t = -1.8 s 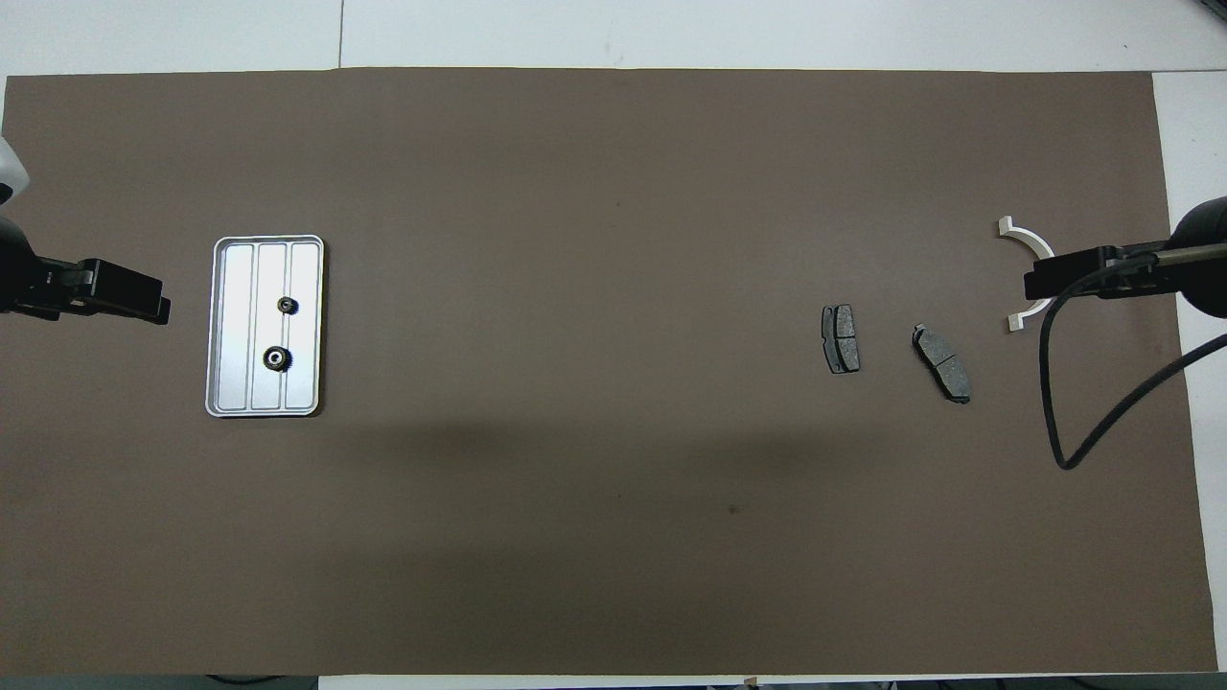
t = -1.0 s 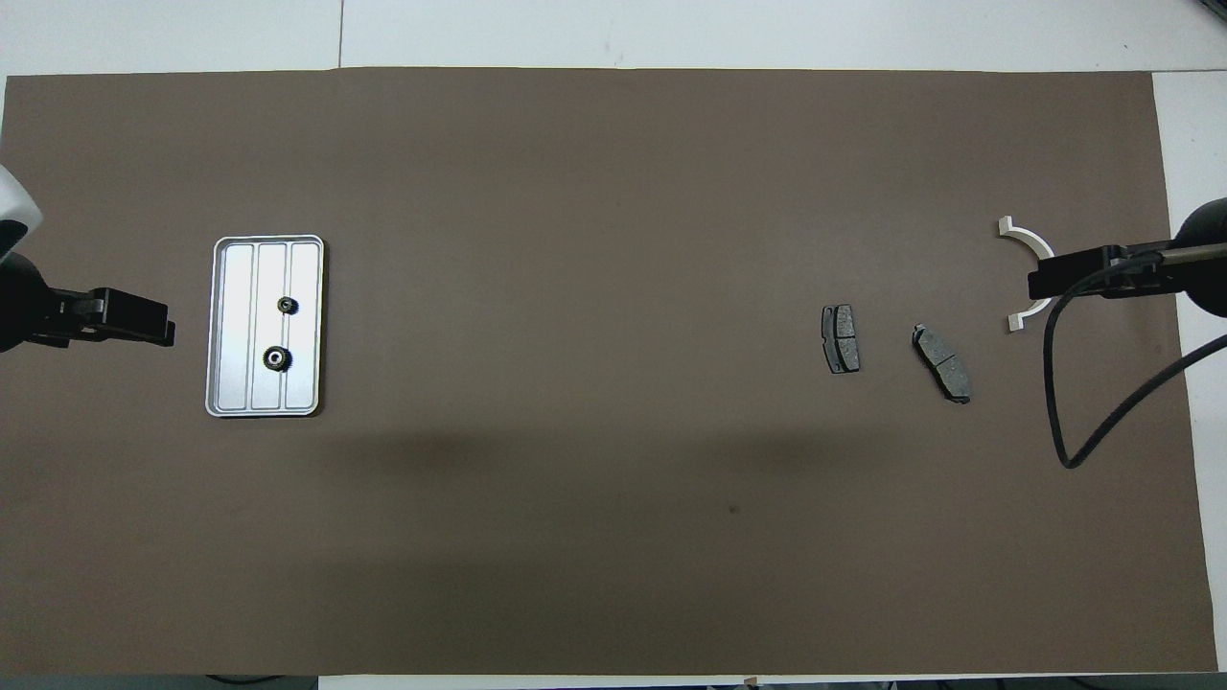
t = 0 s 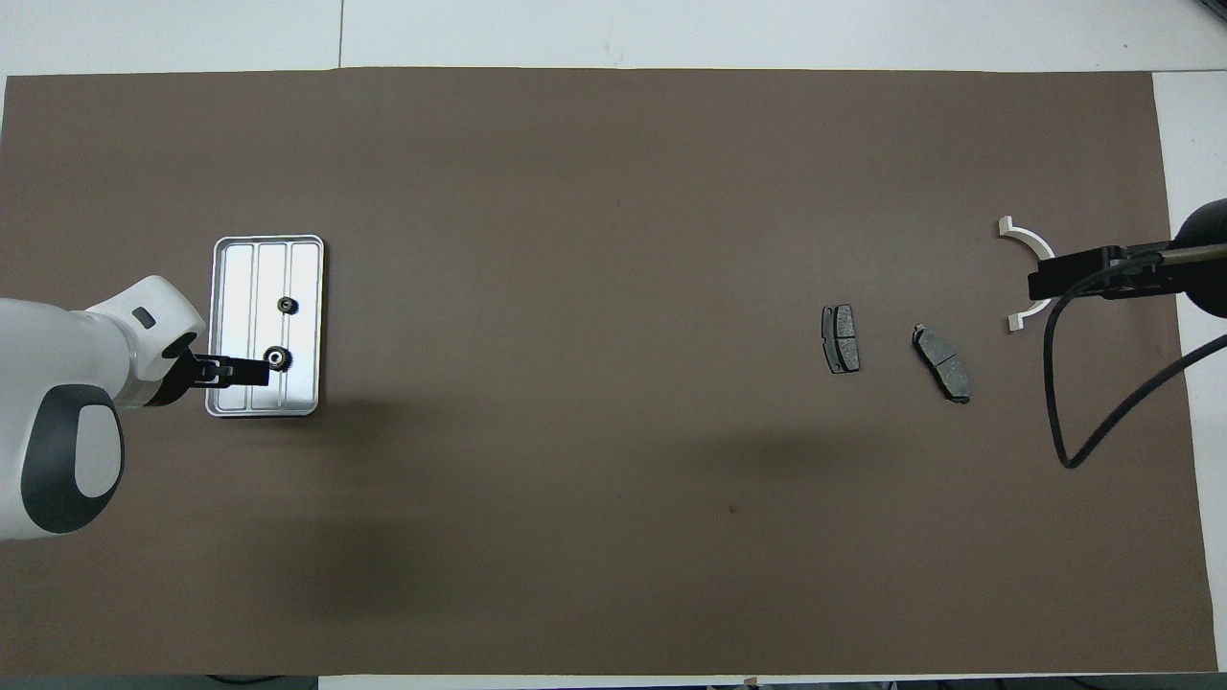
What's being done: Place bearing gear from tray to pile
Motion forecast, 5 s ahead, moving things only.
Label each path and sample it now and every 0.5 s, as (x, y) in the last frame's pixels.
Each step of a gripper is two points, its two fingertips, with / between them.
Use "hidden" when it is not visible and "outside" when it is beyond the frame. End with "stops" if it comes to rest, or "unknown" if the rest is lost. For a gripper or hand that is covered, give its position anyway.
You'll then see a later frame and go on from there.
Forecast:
larger black bearing gear: (278, 358) (278, 358) (278, 358) (278, 358) (278, 358) (278, 358) (274, 358) (260, 353) (315, 324) hidden hidden
robot's left gripper: (256, 370)/(182, 369) (262, 357)/(192, 357) (270, 346)/(203, 346) (280, 347)/(213, 345) (295, 345)/(228, 343) (294, 344)/(228, 342) (293, 344)/(238, 343) (268, 340)/(244, 339) (281, 297)/(255, 303) (450, 309)/(426, 319) (559, 294)/(539, 307)
robot's right gripper: (1142, 281)/(1038, 286) (1143, 282)/(1039, 286) (1124, 283)/(1021, 289) (1122, 285)/(1020, 289) (1138, 284)/(1034, 289) (1139, 285)/(1035, 289) (1146, 295)/(1043, 302) (1141, 299)/(1037, 308) (1137, 299)/(1033, 309) (1129, 300)/(1025, 311) (1078, 310)/(979, 322)

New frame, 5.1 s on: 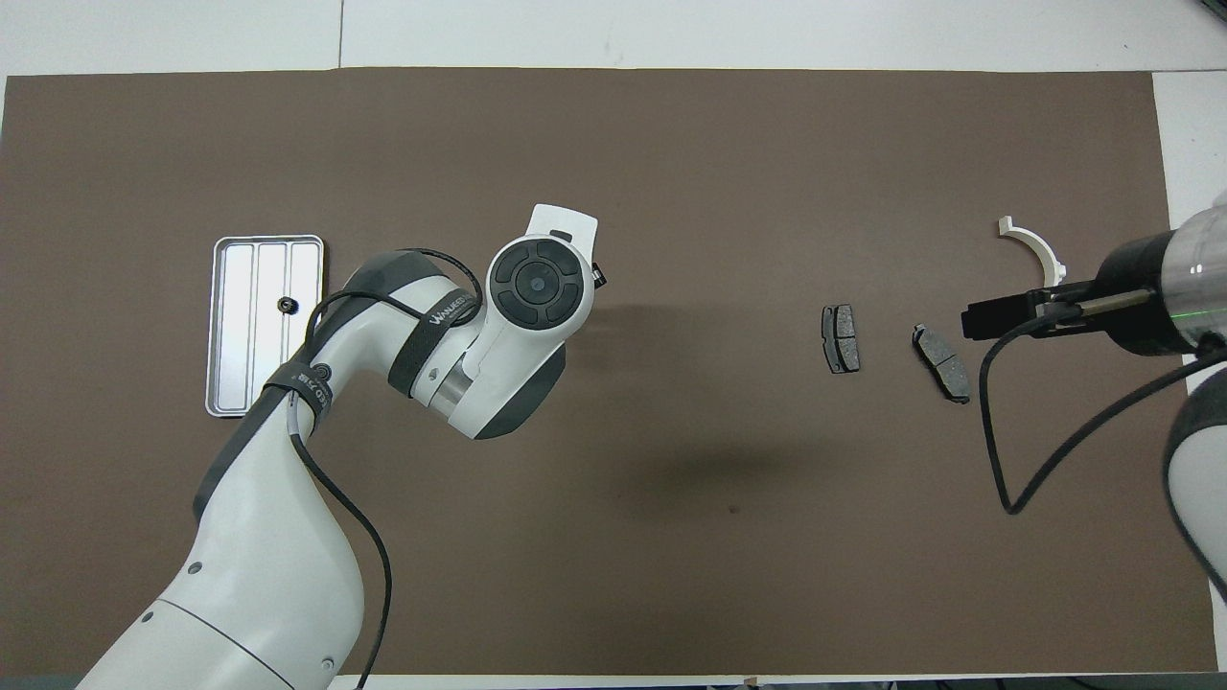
robot's left gripper: (560, 294)/(540, 307) (566, 315)/(546, 326) (569, 278)/(513, 313) (418, 244)/(346, 266) (303, 277)/(230, 283) (293, 292)/(223, 295) (300, 293)/(231, 295) (300, 291)/(243, 292) (298, 289)/(249, 290) (297, 290)/(259, 290) (288, 288)/(275, 289)
robot's right gripper: (1065, 312)/(968, 324) (1004, 318)/(918, 325) (936, 308)/(855, 306) (835, 312)/(761, 305) (789, 325)/(721, 302) (717, 329)/(650, 304) (647, 327)/(585, 299) (617, 325)/(555, 297) (584, 334)/(521, 309) (584, 335)/(528, 313) (581, 336)/(532, 316)

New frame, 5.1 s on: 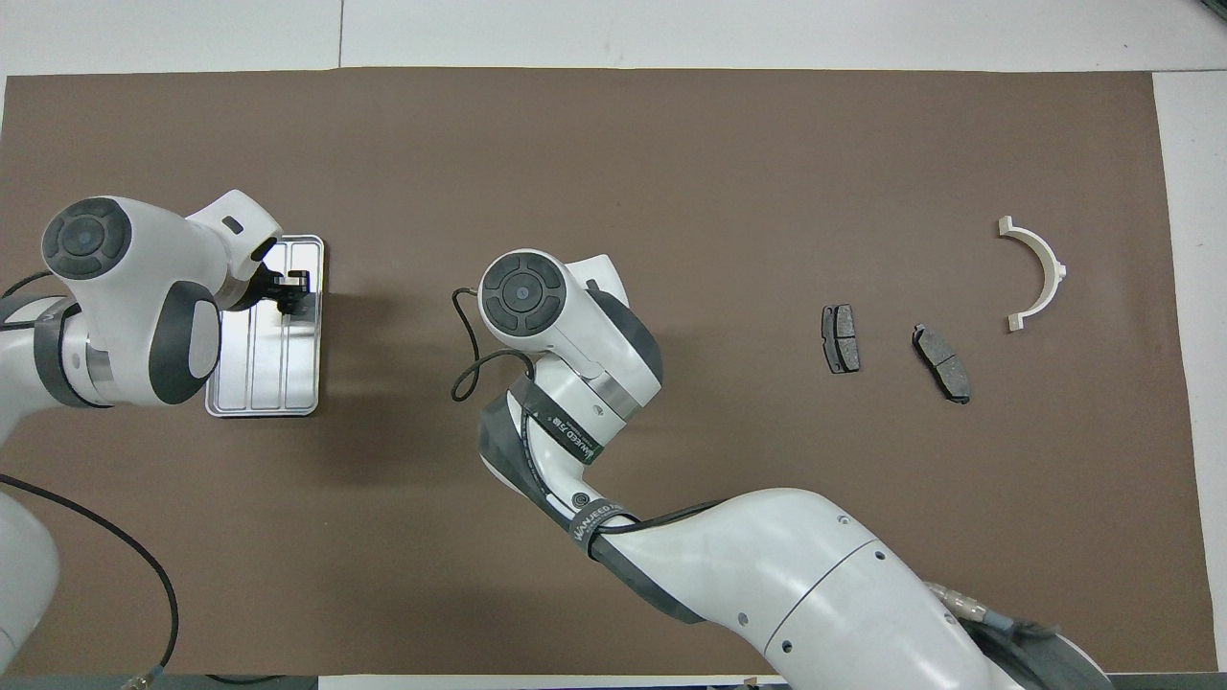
smaller black bearing gear: (288, 305) (278, 305) (269, 301) (272, 299) (339, 300) (399, 301) hidden hidden hidden hidden (602, 364)
robot's left gripper: (288, 288)/(275, 289) (279, 288)/(266, 288) (270, 284)/(257, 285) (271, 281)/(258, 284) (317, 280)/(305, 283) (461, 289)/(449, 293) (586, 335)/(574, 338) (607, 338)/(596, 341) (604, 334)/(597, 335) (616, 315)/(563, 329) (548, 242)/(479, 262)
robot's right gripper: (580, 336)/(533, 317) (571, 329)/(548, 320) (580, 332)/(557, 323) (699, 261)/(671, 256) (868, 207)/(837, 210) (946, 199)/(917, 205) (966, 225)/(939, 231) (960, 237)/(934, 243) (960, 242)/(935, 248) (955, 243)/(930, 248) (966, 230)/(903, 245)

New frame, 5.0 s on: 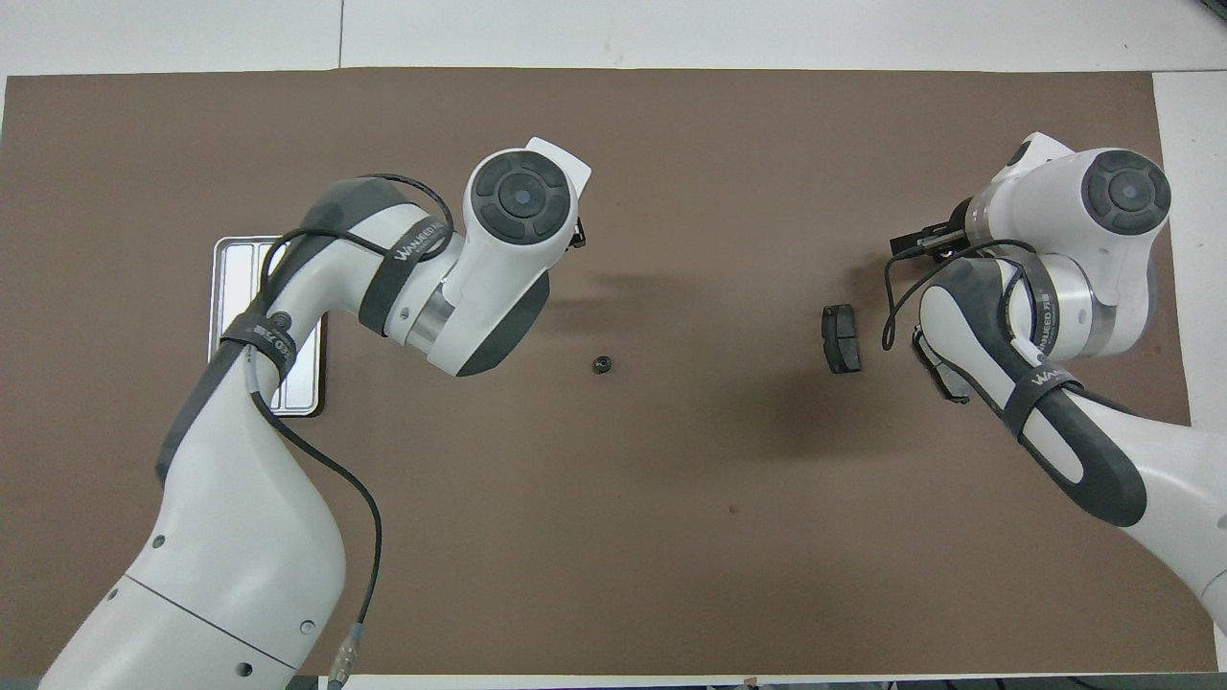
robot's left gripper: (548, 242)/(480, 263) (366, 202)/(281, 219) (141, 217)/(47, 235) (100, 279)/(5, 290) (117, 294)/(22, 303) (100, 306)/(3, 313) (108, 299)/(10, 303) stops
robot's right gripper: (966, 230)/(903, 245) (893, 256)/(818, 258) (754, 318)/(681, 299) (676, 352)/(607, 330) (627, 356)/(570, 335) (629, 359)/(573, 339) (634, 367)/(584, 348) (615, 373)/(581, 361) (606, 368)/(591, 363) (621, 342)/(605, 336) (766, 248)/(748, 244)

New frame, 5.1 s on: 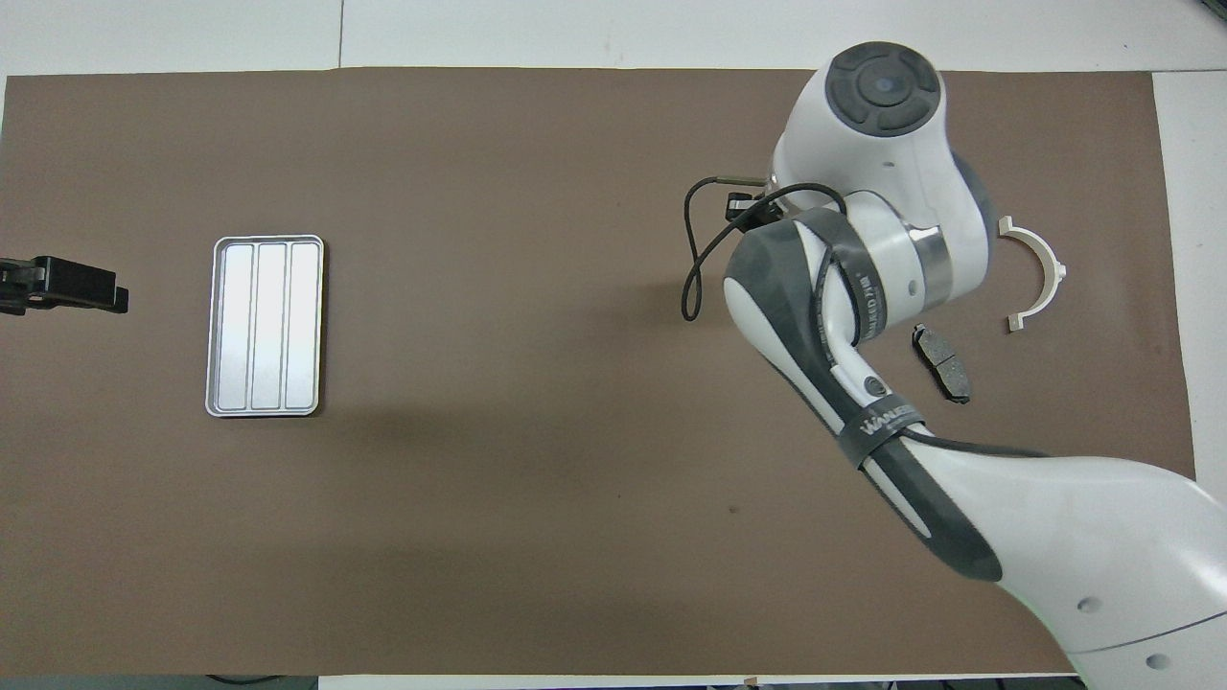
robot's right gripper: (786, 240)/(767, 237) (890, 216)/(872, 215) (886, 230)/(870, 229) (866, 237)/(850, 237) (867, 238)/(831, 238) (887, 228)/(822, 228) (902, 226)/(835, 225) (971, 232)/(893, 232) (1098, 294)/(993, 298) (1122, 352)/(1011, 357) (1109, 345)/(1003, 348)

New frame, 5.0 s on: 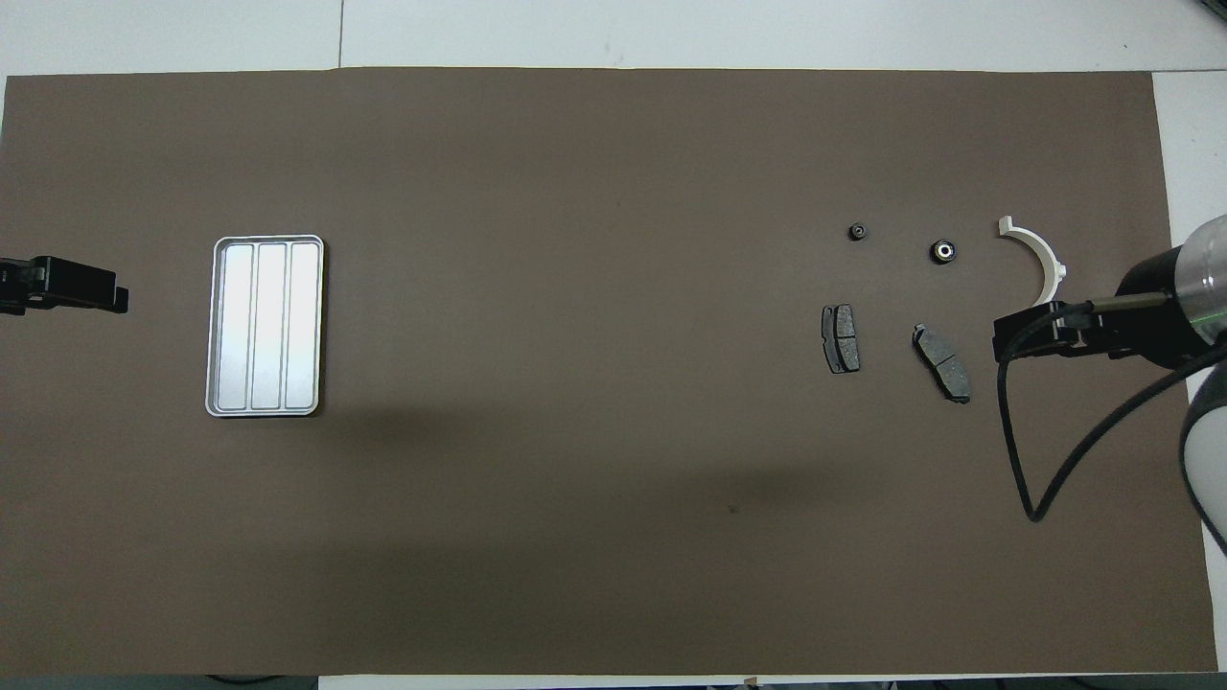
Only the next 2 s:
robot's right gripper: (1109, 346)/(1003, 349) (1108, 329)/(1005, 329) (1109, 318)/(1003, 320) (1107, 303)/(1000, 308) (1106, 303)/(999, 308)

